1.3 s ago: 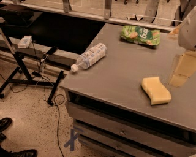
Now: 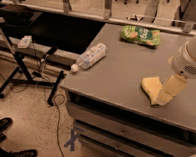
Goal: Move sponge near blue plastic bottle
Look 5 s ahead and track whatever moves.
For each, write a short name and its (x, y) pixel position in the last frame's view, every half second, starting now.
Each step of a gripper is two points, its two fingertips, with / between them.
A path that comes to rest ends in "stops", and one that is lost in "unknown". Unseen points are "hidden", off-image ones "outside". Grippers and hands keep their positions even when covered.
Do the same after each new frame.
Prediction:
yellow sponge: (156, 91) (156, 89) (157, 88) (157, 86) (154, 84) (154, 73) (154, 70) (135, 68) (115, 66) (107, 67) (100, 67)
robot gripper: (160, 103)/(169, 61) (157, 101)/(166, 68) (155, 99)/(162, 74) (153, 97)/(160, 80) (151, 93)/(157, 81) (152, 82)/(158, 69) (153, 78)/(159, 65) (135, 77)/(140, 63) (116, 75)/(120, 62) (107, 76)/(110, 63) (100, 76)/(104, 63)

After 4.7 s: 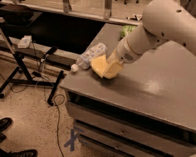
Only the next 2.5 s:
robot gripper: (104, 76)/(107, 63) (100, 76)/(104, 63) (99, 75)/(103, 63) (100, 79)/(104, 59) (103, 82)/(111, 53) (106, 81)/(117, 48)

